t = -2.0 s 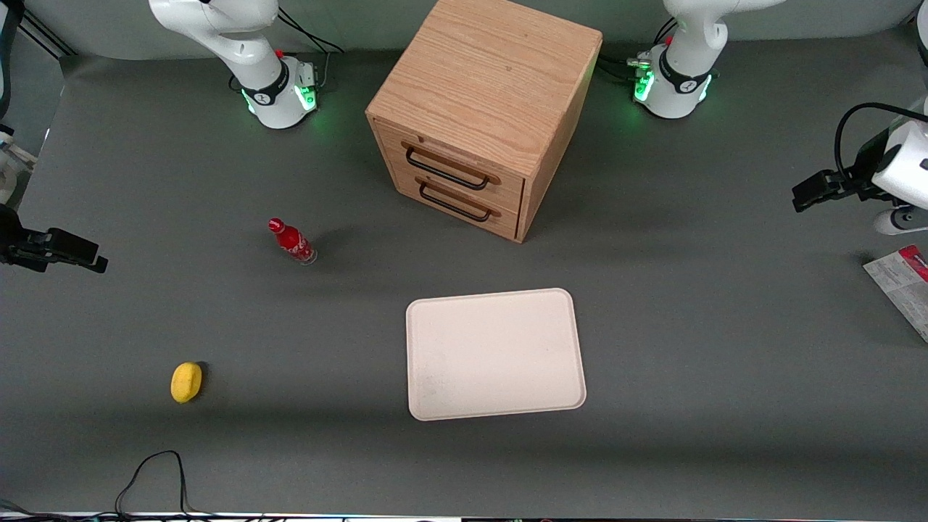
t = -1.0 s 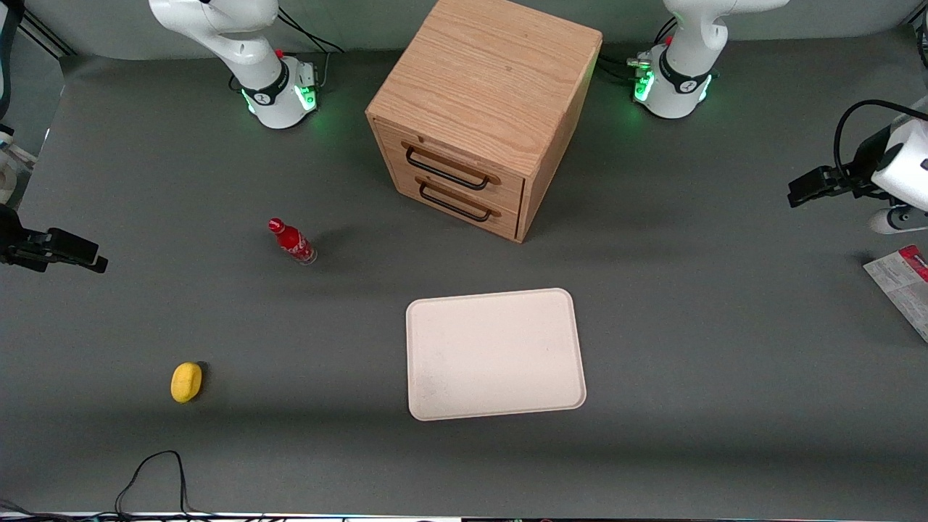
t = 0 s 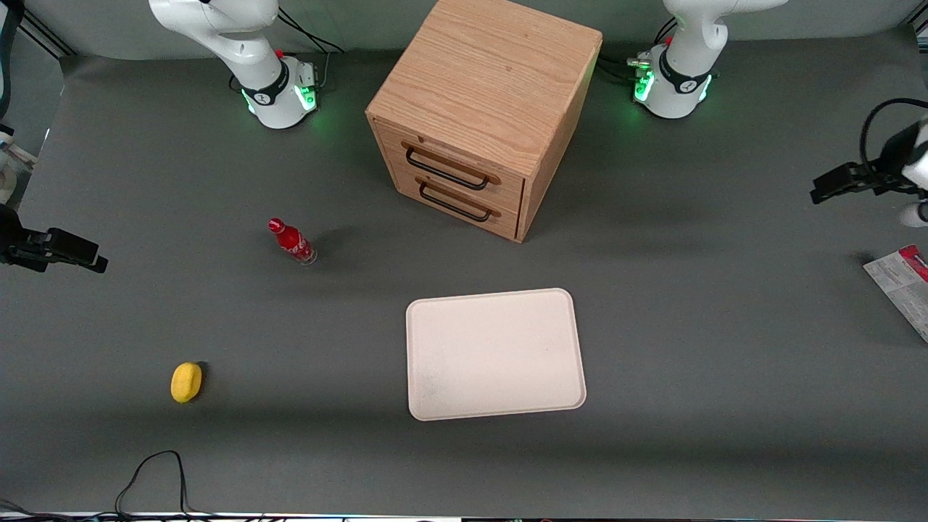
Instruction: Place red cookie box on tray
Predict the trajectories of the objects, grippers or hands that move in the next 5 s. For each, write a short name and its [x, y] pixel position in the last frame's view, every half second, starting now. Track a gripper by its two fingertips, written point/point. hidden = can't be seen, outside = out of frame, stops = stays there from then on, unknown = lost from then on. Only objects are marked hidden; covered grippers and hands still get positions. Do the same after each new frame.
red cookie box: [912, 293] [912, 293] [912, 293] [912, 293] [912, 293] [912, 293] [912, 293] [916, 291] [916, 291] [925, 261] hidden
right gripper: [813, 199]/[815, 184] [914, 215]/[925, 206] outside outside outside [916, 299]/[927, 278] [917, 297]/[927, 279] [924, 290]/[927, 281] [924, 290]/[927, 281] outside outside

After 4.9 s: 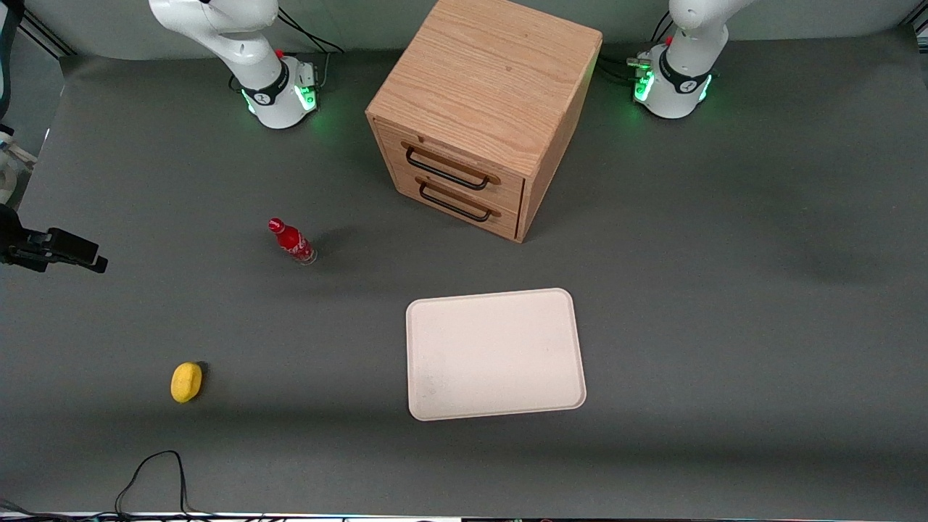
red cookie box: hidden [921, 170] [789, 236] [658, 301] [586, 334] [567, 346] [564, 348] stops
right gripper: outside outside outside [594, 312]/[618, 312] [562, 326]/[587, 325] [544, 340]/[570, 337] [541, 343]/[567, 340] [538, 346]/[566, 343] [535, 347]/[567, 344] [534, 349]/[566, 345] [576, 343]/[603, 339]

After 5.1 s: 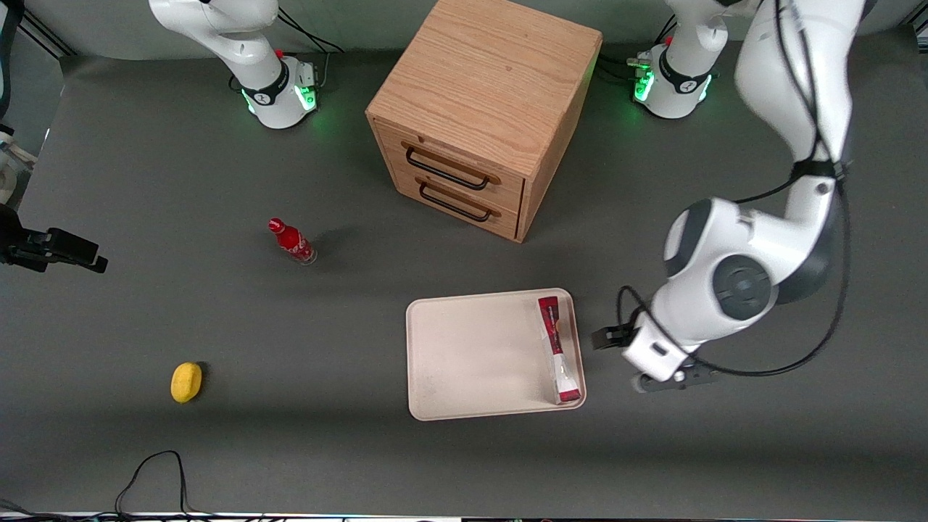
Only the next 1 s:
right gripper: [593, 341]/[618, 336] [716, 278]/[731, 271] [783, 233]/[784, 220]

